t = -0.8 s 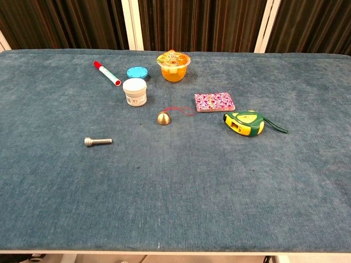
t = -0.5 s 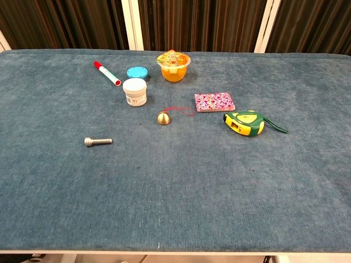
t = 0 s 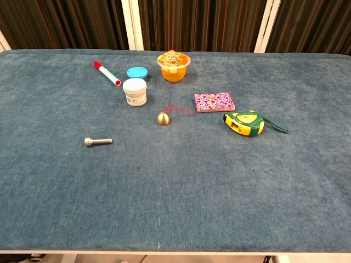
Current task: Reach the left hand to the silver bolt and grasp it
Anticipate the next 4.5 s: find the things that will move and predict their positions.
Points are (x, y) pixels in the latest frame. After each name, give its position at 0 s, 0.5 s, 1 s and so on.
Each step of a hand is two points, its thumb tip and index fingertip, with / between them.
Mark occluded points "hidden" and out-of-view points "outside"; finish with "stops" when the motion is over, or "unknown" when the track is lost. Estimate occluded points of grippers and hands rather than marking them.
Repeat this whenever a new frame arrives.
silver bolt: (98, 141) (98, 141) (98, 141) (98, 141) (98, 141) (98, 141) (98, 140) (97, 140) (96, 140) (90, 117)
left robot hand: outside outside (46, 130)/(68, 93) (92, 145)/(108, 119) (97, 144)/(107, 127) (98, 144)/(104, 131) (94, 144)/(100, 134) (92, 144)/(95, 136) (93, 144)/(94, 136) (88, 120)/(90, 113)

